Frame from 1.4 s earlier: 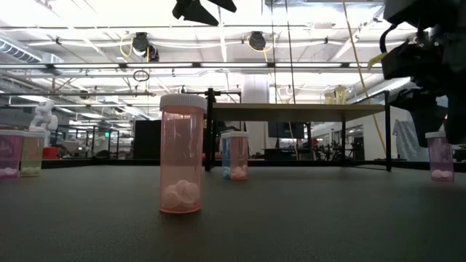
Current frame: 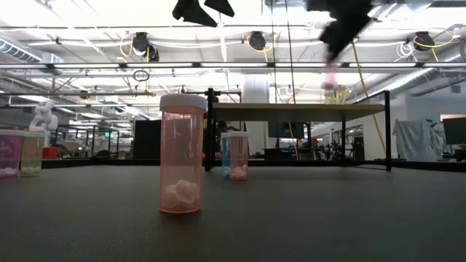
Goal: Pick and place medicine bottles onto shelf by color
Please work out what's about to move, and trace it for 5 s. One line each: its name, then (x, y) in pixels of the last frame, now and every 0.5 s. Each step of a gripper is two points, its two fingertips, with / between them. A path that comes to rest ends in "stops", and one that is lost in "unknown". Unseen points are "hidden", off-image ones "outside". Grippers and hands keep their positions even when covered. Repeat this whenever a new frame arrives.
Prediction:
purple pill bottle: (331, 74) (317, 86) (302, 97) (298, 101) stops
left gripper: (216, 25)/(234, 15) (213, 31)/(230, 22) (210, 36)/(226, 28) (210, 37)/(225, 29) (209, 39)/(224, 30) (208, 40)/(223, 33) (203, 40)/(219, 31) (202, 36)/(220, 23) (216, 25)/(236, 3) outside outside
right gripper: (327, 63)/(332, 61) (313, 76)/(318, 76) (299, 89)/(304, 90) (295, 92)/(300, 94) (294, 96)/(300, 97) (293, 97)/(300, 98) (296, 69)/(303, 74) (301, 33)/(308, 43) (306, 4)/(310, 17) (286, 4)/(289, 8) (304, 22)/(301, 40)

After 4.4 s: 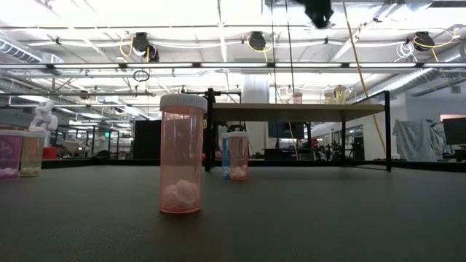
pink pill bottle: (239, 156) (239, 156) (239, 156) (239, 156) (239, 156) (240, 155) (242, 155) (252, 145) (283, 97) (296, 65) (296, 70)
left gripper: outside outside outside outside (171, 2)/(191, 0) (171, 2)/(191, 0) (171, 2)/(191, 0) (171, 3)/(191, 0) (173, 6)/(193, 0) (182, 6)/(202, 0) (194, 16)/(213, 1)
right gripper: (282, 0)/(287, 0) (303, 20)/(299, 38) (309, 31)/(307, 49) (228, 68)/(243, 81) (224, 127)/(244, 130) (227, 133)/(241, 136) (230, 138)/(237, 142) (243, 129)/(247, 133) (275, 80)/(280, 84) (289, 51)/(294, 55) (290, 58)/(295, 62)

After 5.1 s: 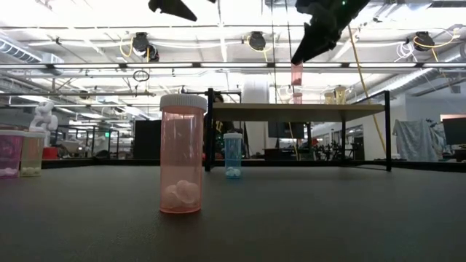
pink pill bottle: (296, 72) (302, 85) (304, 95) (301, 99) (301, 100) (293, 87) (273, 69) (240, 23) (231, 22) (238, 50) (246, 78)
left gripper: (196, 20)/(216, 1) (200, 24)/(219, 8) (203, 27)/(222, 12) (204, 27)/(223, 11) (200, 28)/(219, 12) (172, 36)/(189, 22) (154, 43)/(173, 29) (158, 41)/(175, 27) (159, 40)/(176, 24) (159, 39)/(176, 20) (158, 38)/(176, 17)
right gripper: (291, 61)/(296, 65) (297, 74)/(301, 77) (298, 85)/(303, 88) (295, 91)/(299, 93) (296, 91)/(300, 93) (288, 78)/(292, 80) (269, 57)/(272, 60) (239, 16)/(244, 17) (230, 16)/(236, 16) (236, 43)/(241, 44) (241, 69)/(246, 71)

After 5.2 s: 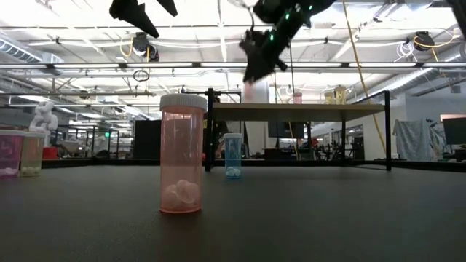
pink pill bottle: (249, 90) (258, 95) (268, 100) stops
left gripper: (158, 37)/(176, 15) (157, 38)/(177, 18) (157, 38)/(177, 20) (157, 39)/(177, 21) (158, 39)/(178, 22) (158, 39)/(178, 22) (158, 39)/(178, 22) (145, 46)/(164, 31) (132, 47)/(152, 32) (119, 46)/(140, 31) (138, 39)/(156, 29)
right gripper: (243, 80)/(248, 82) (252, 86)/(256, 88) (262, 92)/(265, 93) (264, 93)/(267, 95) (264, 93)/(267, 95) (263, 95)/(269, 97) (262, 94)/(270, 98) (260, 74)/(268, 79) outside outside outside

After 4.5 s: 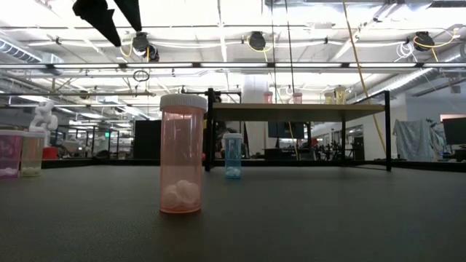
left gripper: (119, 46)/(140, 31) (138, 39)/(156, 29) (160, 35)/(178, 23) (191, 17)/(209, 0) (199, 20)/(215, 4) (211, 35)/(224, 20) (207, 28)/(221, 13) (176, 13)/(194, 0) (155, 11)/(174, 0) (133, 9)/(153, 0) (132, 11)/(152, 0)

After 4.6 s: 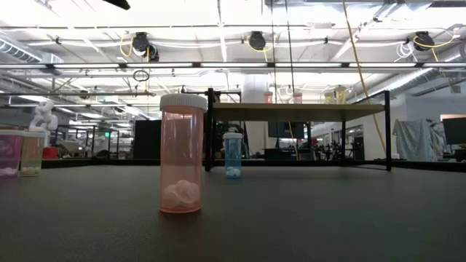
blue pill bottle: (233, 156) (233, 156) (233, 156) (233, 156) (233, 156) (230, 137) (227, 119) (226, 91) (226, 58) (228, 46) (232, 67)
left gripper: (129, 9)/(149, 0) (132, 12)/(152, 0) (135, 15)/(155, 0) (138, 17)/(158, 0) (139, 17)/(159, 0) (139, 17)/(159, 0) (140, 17)/(159, 0) (140, 20)/(158, 1) (140, 23)/(156, 4) (142, 26)/(157, 5) (144, 28)/(161, 6)
right gripper: outside outside (221, 124)/(231, 128) (220, 131)/(228, 135) (224, 134)/(230, 138) (223, 117)/(228, 121) (221, 99)/(226, 103) (221, 74)/(226, 78) (222, 44)/(227, 47) (224, 35)/(229, 37) (228, 57)/(233, 59)

